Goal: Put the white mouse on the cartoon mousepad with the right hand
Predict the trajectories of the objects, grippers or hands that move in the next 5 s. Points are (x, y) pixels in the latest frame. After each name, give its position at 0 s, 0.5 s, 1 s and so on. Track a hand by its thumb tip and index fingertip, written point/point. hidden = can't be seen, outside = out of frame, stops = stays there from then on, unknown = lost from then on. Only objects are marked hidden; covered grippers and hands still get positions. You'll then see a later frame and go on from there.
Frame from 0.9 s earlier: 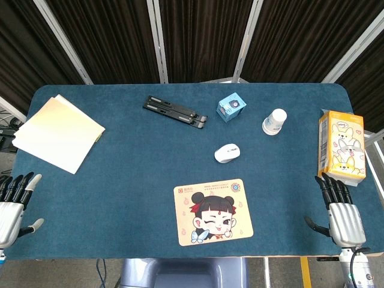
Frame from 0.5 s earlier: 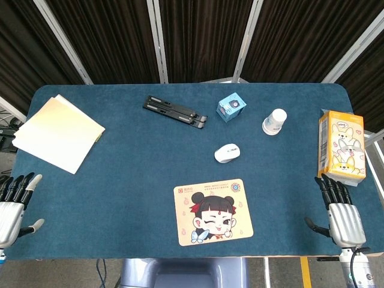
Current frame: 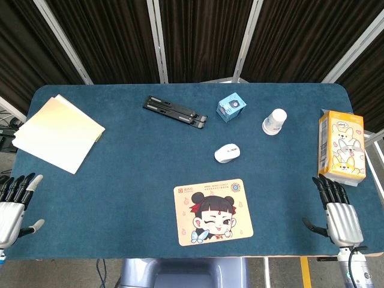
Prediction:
white computer mouse: (227, 153) (227, 153) (227, 153) (227, 153) (227, 153) (227, 153) (227, 153) (229, 151) (231, 151) (222, 148) (209, 159)
left robot hand: (43, 221)/(41, 176) (44, 221)/(43, 176) (44, 222)/(44, 177) (45, 224)/(45, 178) (47, 224)/(47, 178) stops
right robot hand: (303, 219)/(313, 178) (292, 210)/(296, 167) (260, 189)/(258, 155) (240, 180)/(235, 150) (231, 170)/(226, 143) (228, 168)/(223, 143) (225, 166)/(221, 144) (228, 163)/(224, 142) (230, 163)/(225, 141) (223, 161)/(216, 139) (213, 172)/(201, 151)

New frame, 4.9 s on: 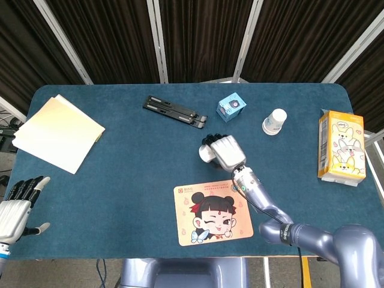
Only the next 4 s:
white computer mouse: (210, 151) (205, 190) (213, 214) stops
right robot hand: (215, 164)/(203, 143) (208, 202)/(194, 184) (217, 223)/(203, 210) (217, 221)/(203, 209) (216, 222)/(203, 210) (215, 224)/(202, 214) (214, 226)/(202, 217) (216, 226)/(204, 214) (224, 217)/(211, 200)

